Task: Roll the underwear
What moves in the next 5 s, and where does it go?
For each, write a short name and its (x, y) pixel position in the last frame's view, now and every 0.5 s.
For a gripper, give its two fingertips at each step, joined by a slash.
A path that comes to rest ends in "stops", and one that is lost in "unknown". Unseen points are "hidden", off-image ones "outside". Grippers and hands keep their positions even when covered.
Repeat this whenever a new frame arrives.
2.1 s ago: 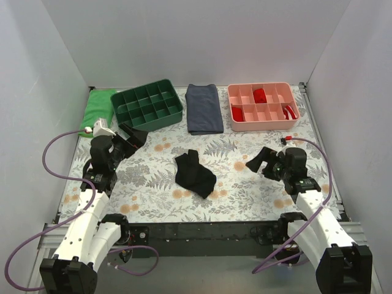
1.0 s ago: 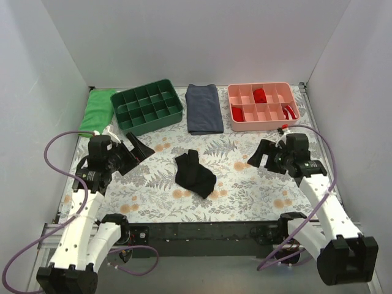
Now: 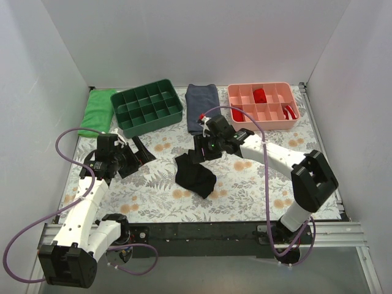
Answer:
black underwear: (195, 174) (195, 174) (195, 174) (195, 174) (195, 174) (196, 174) (196, 175) (196, 175) (193, 169) (186, 153) (181, 147)
robot's left gripper: (138, 168)/(154, 157) (139, 170)/(156, 159) (148, 167)/(162, 158) (157, 165)/(169, 158) (166, 162)/(178, 155) (176, 158)/(180, 156) (178, 159)/(179, 159) (179, 156)/(179, 156) (179, 157)/(180, 156) (181, 132)/(181, 132) (179, 126)/(180, 125)
robot's right gripper: (193, 161)/(203, 159) (188, 154)/(196, 152) (188, 152)/(195, 150) (191, 155)/(191, 155) (197, 154)/(197, 154) (198, 156)/(198, 156) (189, 148)/(197, 147) (194, 154)/(202, 153) (200, 154)/(200, 154) (204, 133)/(204, 133) (215, 132)/(216, 132)

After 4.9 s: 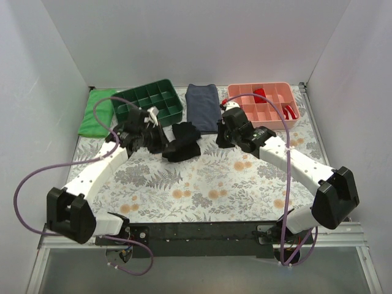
black underwear: (183, 143) (176, 161) (175, 166) (175, 167) (174, 167) (174, 168) (174, 168) (176, 170) (178, 170) (179, 166) (203, 172)
robot's left gripper: (174, 148)/(174, 148) (160, 161)/(161, 161) (161, 163)/(162, 163) (163, 164)/(163, 164) (163, 165)/(163, 165) (163, 166)/(163, 166) (162, 166)/(163, 166) (162, 154)/(168, 152) (147, 134)/(168, 127) (140, 139)/(161, 130) (160, 155)/(178, 150)
robot's right gripper: (217, 141)/(217, 141) (205, 156)/(213, 154) (175, 158)/(180, 150) (164, 169)/(167, 161) (164, 166)/(167, 157) (166, 163)/(166, 163) (171, 165)/(171, 165) (176, 159)/(176, 159) (171, 153)/(171, 153) (191, 136)/(191, 136) (232, 153)/(232, 153)

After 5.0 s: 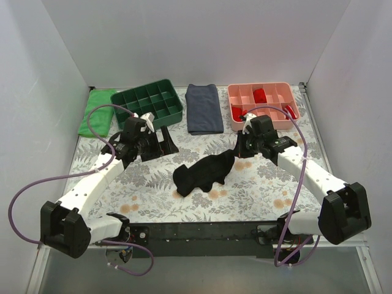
black underwear: (205, 172) (205, 172) (205, 171) (205, 171) (204, 171) (203, 170) (202, 165) (206, 163) (206, 176) (203, 176) (202, 169)
robot's left gripper: (160, 155)/(178, 150) (174, 186)/(192, 185) (170, 191)/(185, 187) (176, 190)/(188, 188) (178, 194)/(187, 193) (180, 192)/(184, 191) (181, 187)/(182, 187) (179, 164)/(180, 163) (170, 165)/(171, 165) (172, 169)/(173, 169) (171, 155)/(171, 155)
robot's right gripper: (232, 153)/(232, 153) (230, 150)/(230, 150) (229, 150)/(229, 150) (229, 151)/(229, 151) (228, 150)/(228, 150) (228, 150)/(228, 150) (229, 152)/(229, 152) (233, 150)/(233, 150) (241, 162)/(241, 162) (238, 161)/(238, 161) (237, 159)/(237, 159)

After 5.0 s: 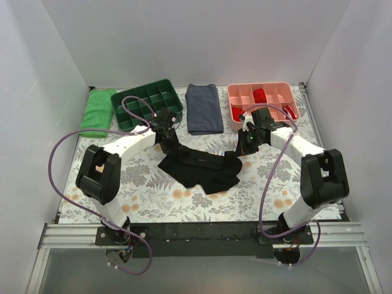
robot's left gripper: (178, 153)/(179, 153) (168, 139)/(184, 131) (159, 154)/(176, 145) (163, 138)/(181, 136) (165, 140)/(175, 140) (166, 144)/(175, 144) (170, 147)/(181, 149) (171, 145)/(177, 146) (174, 146)/(176, 146) (175, 145)/(176, 145) (178, 157)/(178, 157)
robot's right gripper: (235, 155)/(235, 155) (235, 147)/(246, 148) (237, 164)/(246, 165) (233, 148)/(243, 148) (230, 141)/(239, 141) (228, 143)/(239, 143) (226, 144)/(236, 143) (226, 147)/(236, 146) (229, 146)/(231, 145) (233, 146)/(233, 146) (232, 164)/(232, 164)

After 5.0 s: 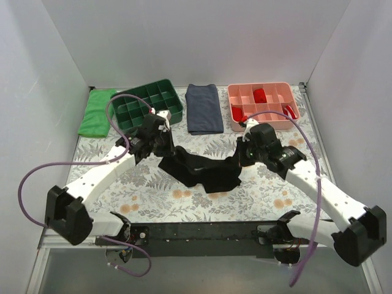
black underwear: (203, 170) (204, 185) (205, 181) (206, 173) stops
robot's left gripper: (175, 152)/(176, 152) (159, 171)/(160, 171) (164, 164)/(165, 163) (170, 151)/(172, 150) (161, 137)/(178, 133) (180, 173)/(195, 170) (185, 152)/(200, 148) (178, 155)/(192, 150) (175, 153)/(189, 149) stops
robot's right gripper: (232, 159)/(232, 159) (244, 174)/(244, 174) (246, 156)/(246, 156) (244, 148)/(244, 148) (240, 138)/(255, 138) (237, 174)/(237, 174) (236, 183)/(236, 183) (243, 189)/(243, 189) (244, 180)/(244, 180) (242, 185)/(242, 185) (245, 185)/(245, 185)

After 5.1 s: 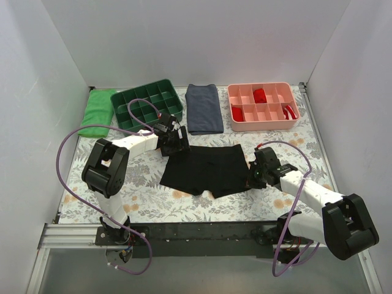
robot's left gripper: (174, 154)/(189, 150) (175, 148)/(191, 143) (177, 150)/(192, 145) (177, 148)/(192, 144) (180, 135)/(198, 130) (223, 128)/(239, 127) (225, 146)/(242, 145) (232, 145)/(249, 143) (215, 155)/(234, 153) (197, 149)/(216, 146) (181, 164)/(200, 159)
robot's right gripper: (245, 185)/(245, 185) (240, 169)/(241, 169) (239, 181)/(239, 181) (241, 184)/(241, 184) (240, 170)/(251, 172) (252, 177)/(263, 182) (253, 182)/(263, 187) (250, 180)/(258, 184) (253, 184)/(253, 184) stops

